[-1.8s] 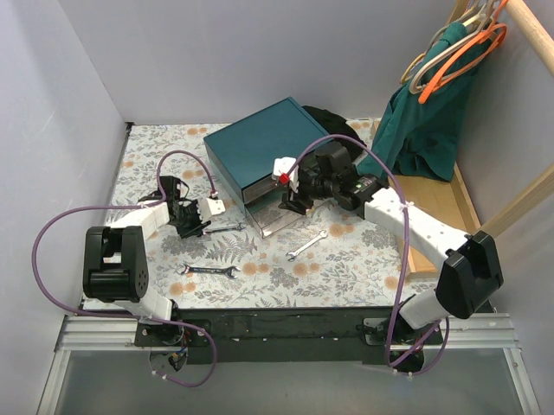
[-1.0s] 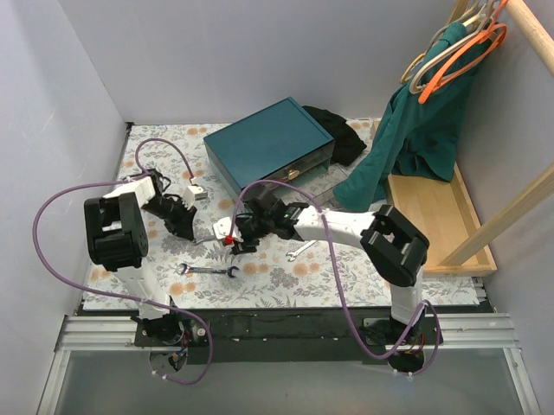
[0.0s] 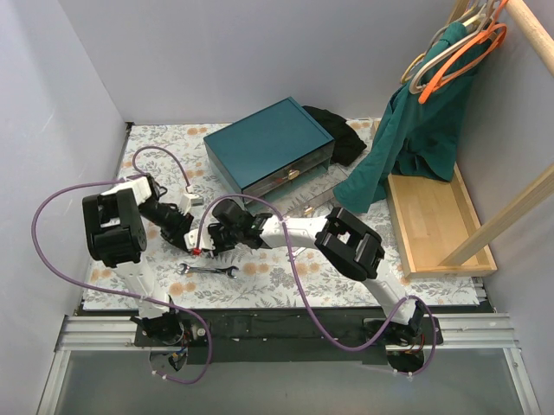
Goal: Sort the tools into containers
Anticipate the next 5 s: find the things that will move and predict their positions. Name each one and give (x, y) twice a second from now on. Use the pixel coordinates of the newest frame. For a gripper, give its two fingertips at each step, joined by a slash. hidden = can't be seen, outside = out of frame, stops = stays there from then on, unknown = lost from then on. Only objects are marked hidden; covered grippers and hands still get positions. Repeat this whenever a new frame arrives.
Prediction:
small silver wrench: hidden (214, 228) hidden (278, 214) stops
large chrome wrench: (209, 271) (209, 271) (209, 271) (209, 271) (209, 271) (209, 271) (209, 271) (212, 263) (216, 261) hidden hidden
robot's left gripper: (189, 249)/(191, 251) (163, 174)/(176, 182) (170, 204)/(182, 215) (179, 236)/(186, 250) (175, 247)/(177, 257) (179, 253)/(179, 263) (185, 257)/(184, 266) (185, 262)/(185, 264) (190, 263)/(190, 265) (199, 275)/(199, 276) (199, 277)/(200, 279)
robot's right gripper: (210, 243)/(210, 243) (213, 228)/(213, 228) (267, 198)/(267, 198) (284, 216)/(276, 187) (275, 237)/(279, 205) (275, 237)/(280, 206) (275, 237)/(281, 207) (269, 246)/(270, 217) (245, 280)/(237, 252) (227, 277)/(218, 253) (218, 275)/(214, 267)

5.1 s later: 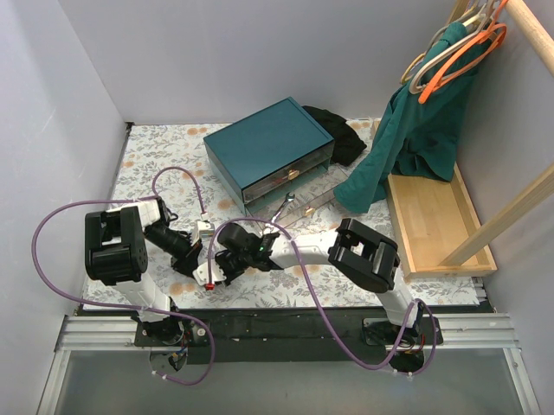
large chrome wrench: hidden (214, 257) (233, 214) (275, 205) (285, 203) stops
bright silver wrench: hidden (307, 246) (307, 246) (307, 246) (307, 246) (306, 246) (302, 249) (262, 278) (254, 283) stops
robot's left gripper: (199, 277)/(199, 278) (183, 198)/(188, 208) (181, 172)/(197, 185) (215, 179)/(229, 195) (218, 177)/(232, 194) (225, 220)/(239, 236) (221, 222)/(235, 239) (206, 224)/(220, 245) (206, 267)/(214, 289) (229, 284)/(230, 299) (234, 285)/(236, 295)
robot's right gripper: (216, 273)/(216, 272) (202, 265)/(202, 265) (241, 196)/(241, 196) (280, 209)/(279, 206) (297, 219)/(294, 207) (313, 248)/(309, 237) (304, 250)/(302, 247) (260, 286)/(258, 284) (276, 265)/(272, 257) (296, 241)/(297, 231) (301, 234)/(303, 224)

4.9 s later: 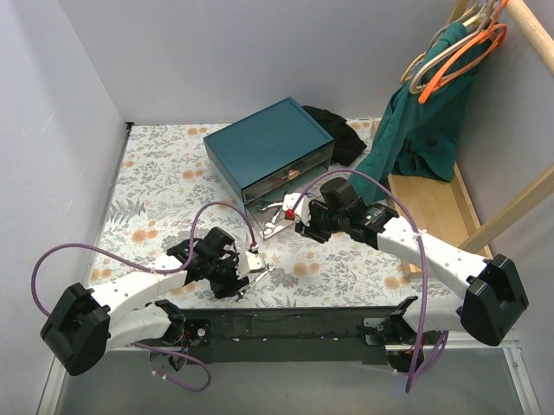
bright silver wrench: (255, 282) (255, 282) (254, 280) (251, 273) (253, 270) (251, 270) (252, 276) (251, 281) (248, 285) hidden hidden
robot's left gripper: (233, 284)/(235, 295) (235, 288)/(237, 298) (235, 287)/(238, 296) (230, 276)/(233, 281) (231, 277)/(232, 279) (231, 277)/(232, 279) (232, 284)/(233, 286) (230, 291)/(231, 293) (230, 281)/(232, 285) (231, 194)/(243, 209) (234, 181)/(248, 196)
robot's right gripper: (301, 234)/(302, 224) (304, 235)/(306, 225) (309, 237)/(311, 227) (310, 237)/(312, 227) (298, 243)/(298, 233) (280, 267)/(278, 257) (264, 280)/(260, 270) (252, 281)/(248, 272) (250, 280)/(250, 280) (263, 233)/(263, 233) (296, 198)/(296, 196)

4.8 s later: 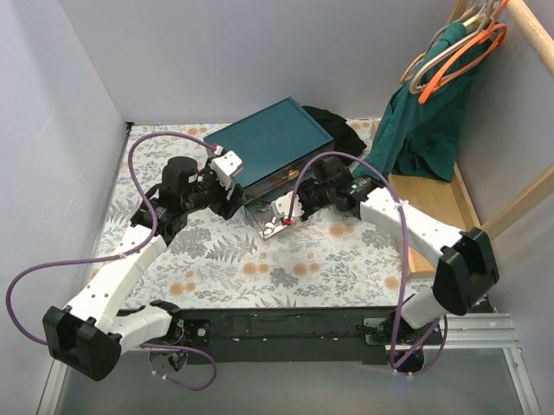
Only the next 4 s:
clear plastic drawer: (294, 204) (294, 204) (294, 204) (294, 204) (293, 203) (285, 192) (279, 184) stops
robot's left gripper: (232, 184)/(246, 200) (226, 156)/(247, 178) (234, 131)/(256, 148) (234, 140)/(255, 154) (238, 142)/(257, 155) (240, 144)/(259, 156) (240, 145)/(259, 157) (234, 91)/(262, 108) (195, 136)/(225, 141)
robot's right gripper: (289, 200)/(289, 200) (296, 189)/(296, 180) (321, 186)/(321, 186) (328, 193)/(328, 193) (325, 201)/(325, 201) (311, 184)/(311, 184) (304, 178)/(304, 178) (300, 171)/(319, 157) (319, 165)/(343, 150)

